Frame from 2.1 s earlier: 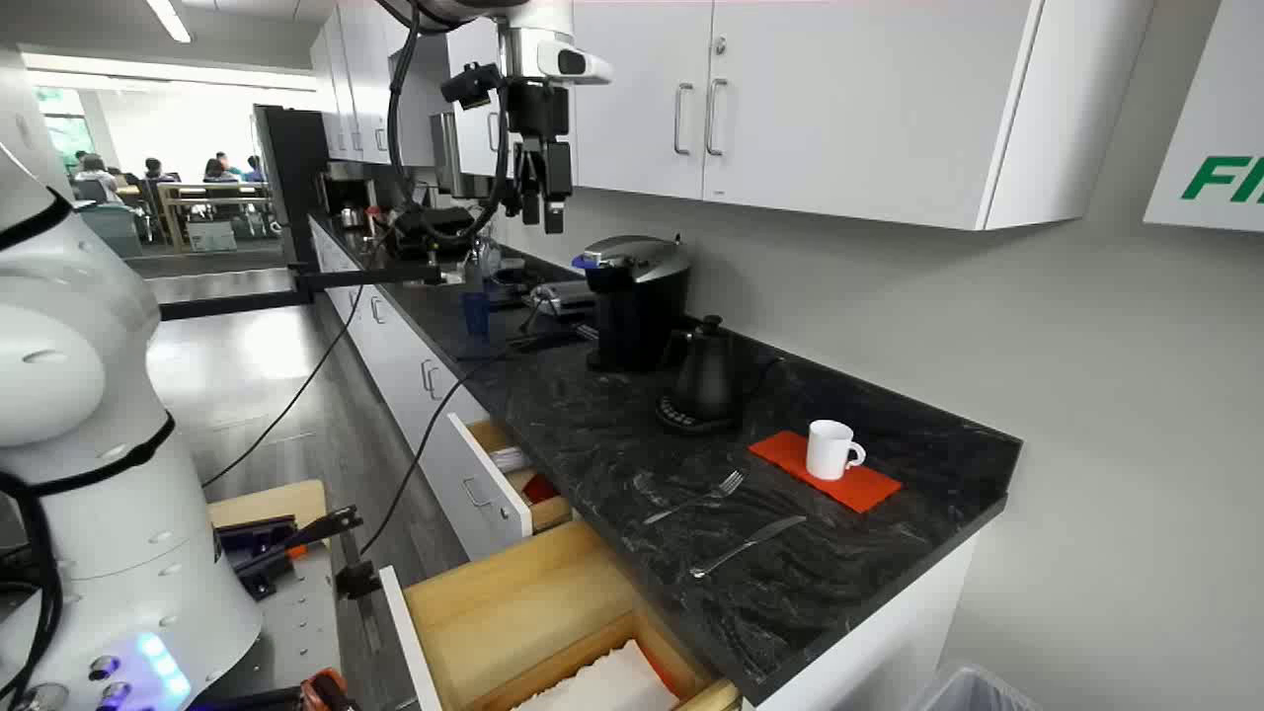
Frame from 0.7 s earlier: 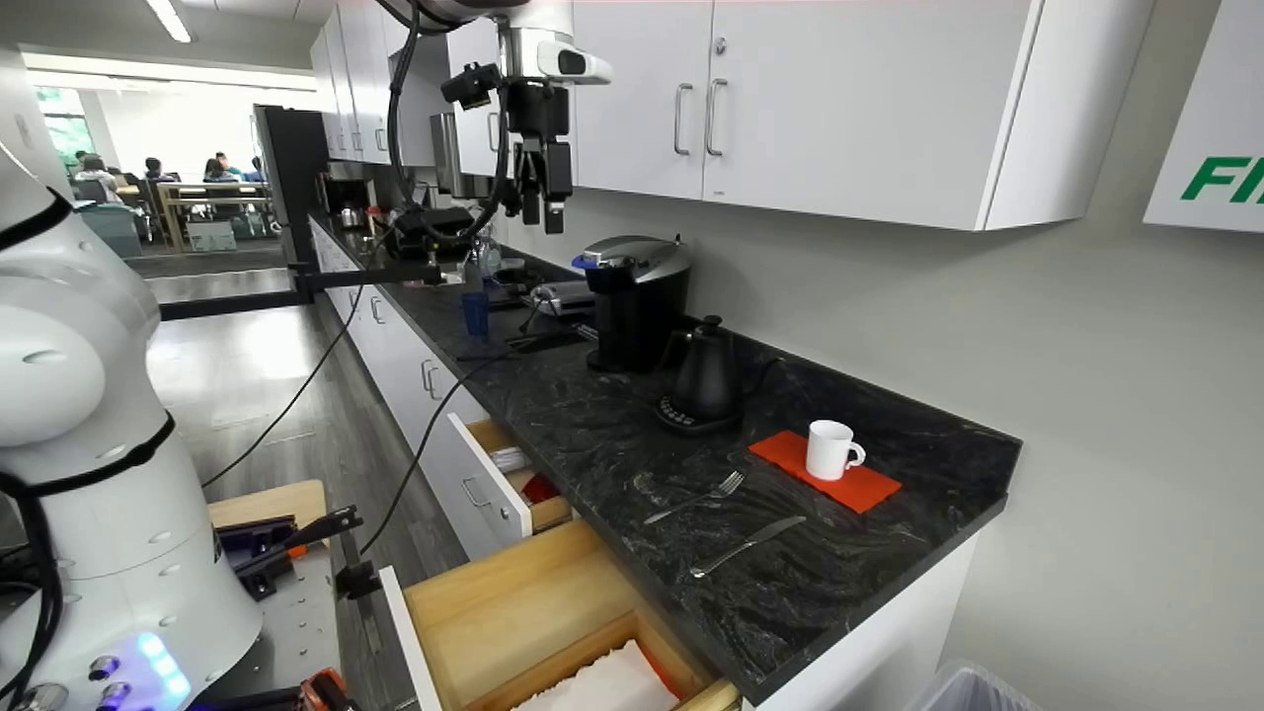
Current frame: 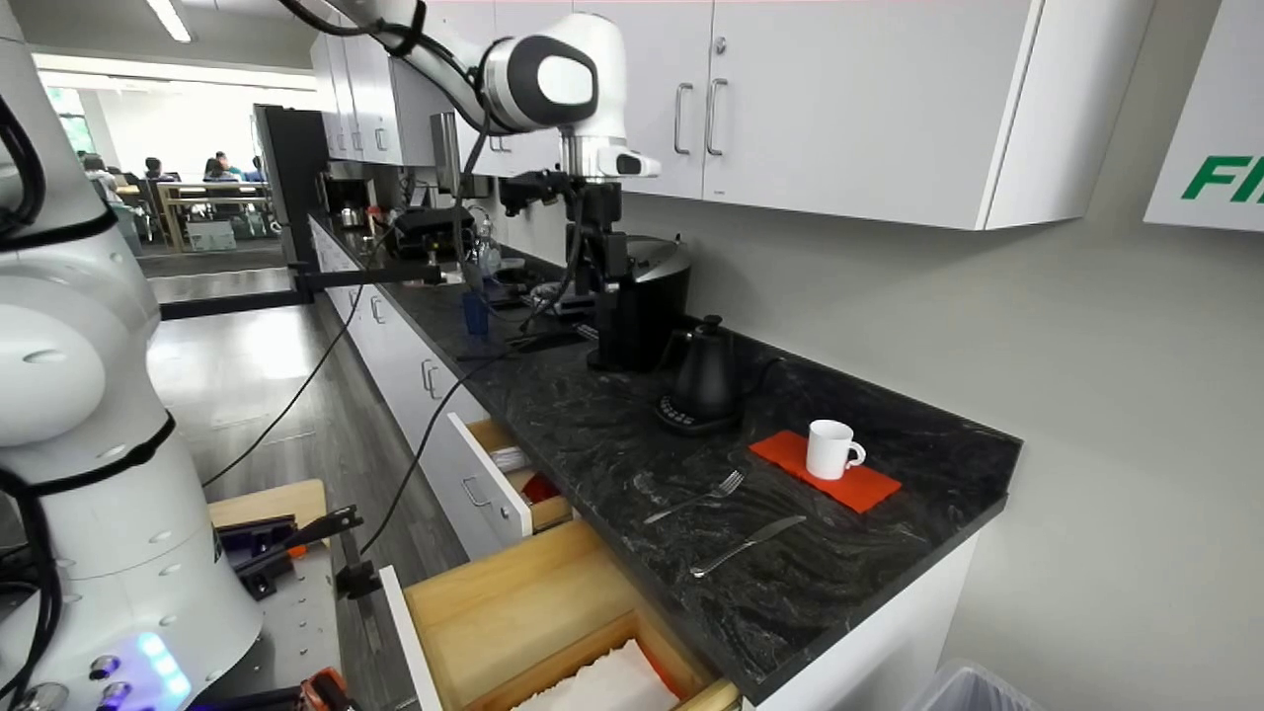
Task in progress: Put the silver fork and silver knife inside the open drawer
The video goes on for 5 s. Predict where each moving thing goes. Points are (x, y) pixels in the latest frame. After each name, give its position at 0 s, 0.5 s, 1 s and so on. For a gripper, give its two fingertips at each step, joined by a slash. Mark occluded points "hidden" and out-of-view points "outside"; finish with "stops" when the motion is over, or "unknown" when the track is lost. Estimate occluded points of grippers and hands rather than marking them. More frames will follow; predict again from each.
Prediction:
gripper: (610, 309)/(586, 297) (647, 359)/(623, 343) (652, 385)/(629, 367) (663, 428)/(640, 407) (666, 427)/(643, 406) (700, 455)/(675, 433) (722, 484)/(695, 462) (730, 499)/(703, 476) (730, 505)/(704, 481) (721, 506)/(698, 481) (715, 509)/(693, 483)

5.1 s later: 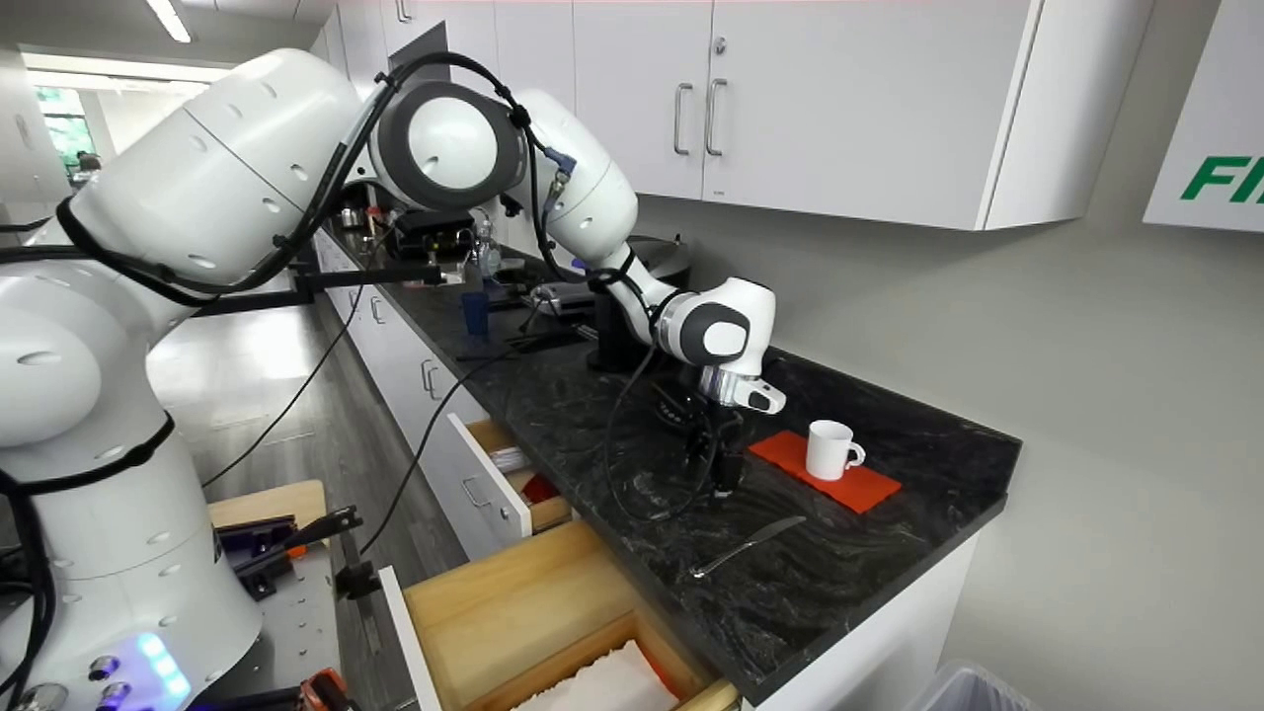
silver fork: (697, 500) (697, 500) (700, 502) (703, 502) (696, 482) (683, 470) (655, 507) (631, 572) (602, 603) (586, 638) (592, 703)
gripper: (715, 509)/(693, 484) (714, 512)/(695, 490) (708, 511)/(700, 502) (706, 509)/(704, 507) (717, 493)/(715, 491) (678, 474)/(677, 472) (650, 504)/(649, 501) (648, 593)/(646, 589) (609, 611)/(607, 607) (586, 610)/(583, 607) (595, 619)/(577, 597)

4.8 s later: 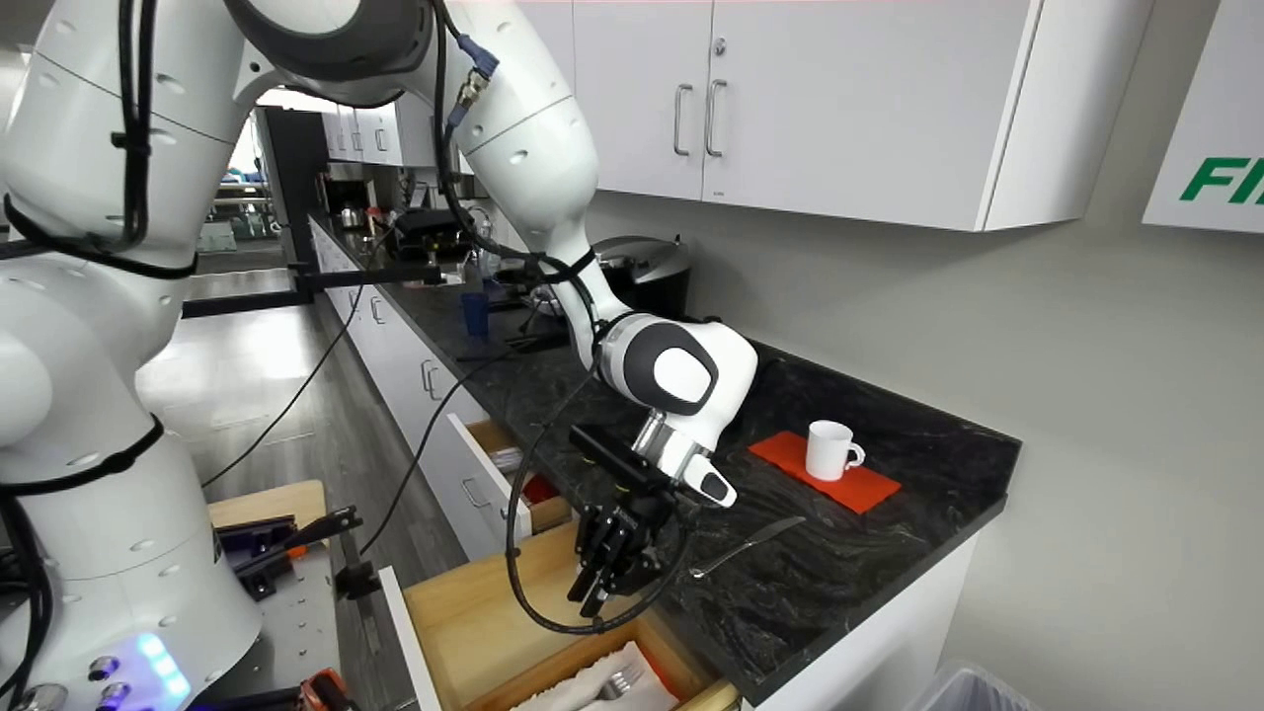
silver knife: (749, 543) (749, 543) (749, 543) (749, 543) (749, 543) (749, 543) (749, 544) (755, 549) (770, 559) (787, 538) (774, 519)
gripper: (589, 616)/(578, 603) (615, 615)/(583, 581) (700, 552)/(652, 522) (742, 526)/(696, 500) (740, 558)/(698, 526) (760, 567)/(718, 534) (765, 576)/(725, 544) (757, 575)/(738, 558) (757, 572)/(751, 567) (775, 553)/(769, 548) (763, 532)/(756, 527)

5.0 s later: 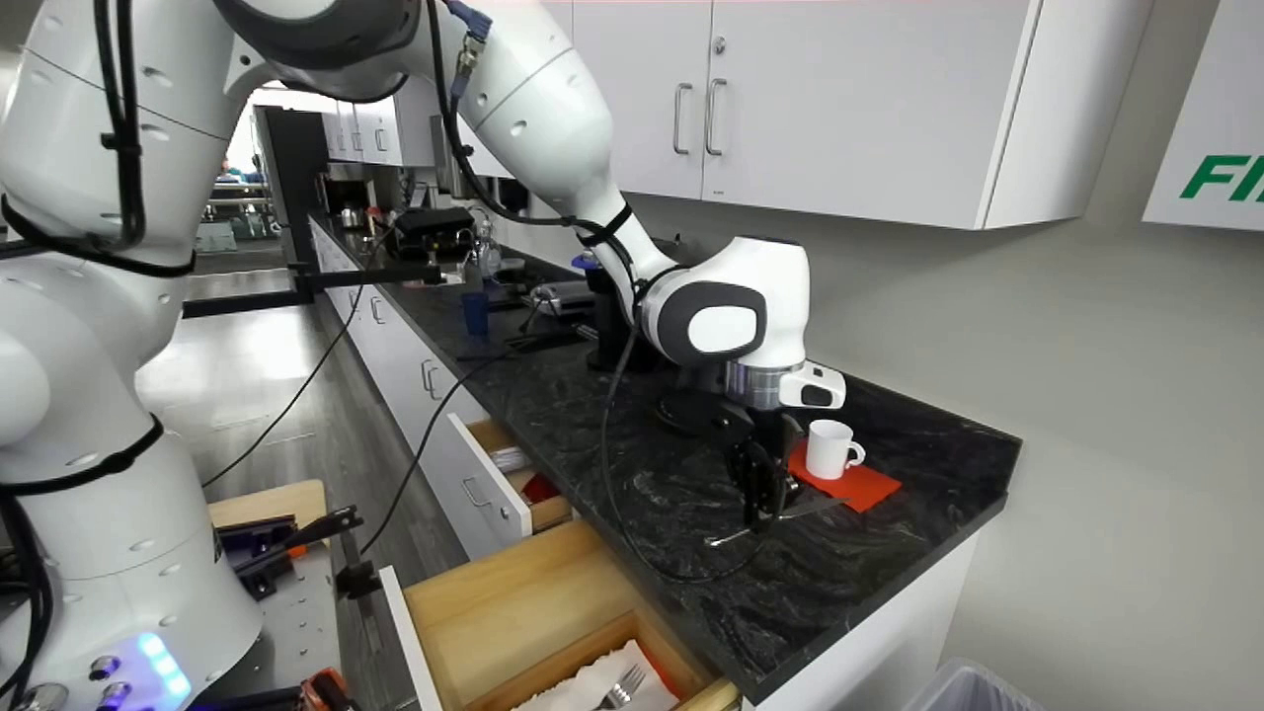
silver knife: (774, 519) (699, 531) (641, 553) (592, 580) (543, 607) (545, 618) (565, 625) (585, 632) (598, 669) (604, 689) (604, 689)
gripper: (763, 532)/(756, 527) (688, 539)/(682, 532) (592, 545)/(589, 537) (542, 560)/(539, 552) (515, 609)/(512, 600) (539, 632)/(535, 623) (565, 637)/(560, 629) (578, 641)/(572, 633) (593, 657)/(573, 631) (608, 670)/(571, 618) (609, 670)/(572, 617)

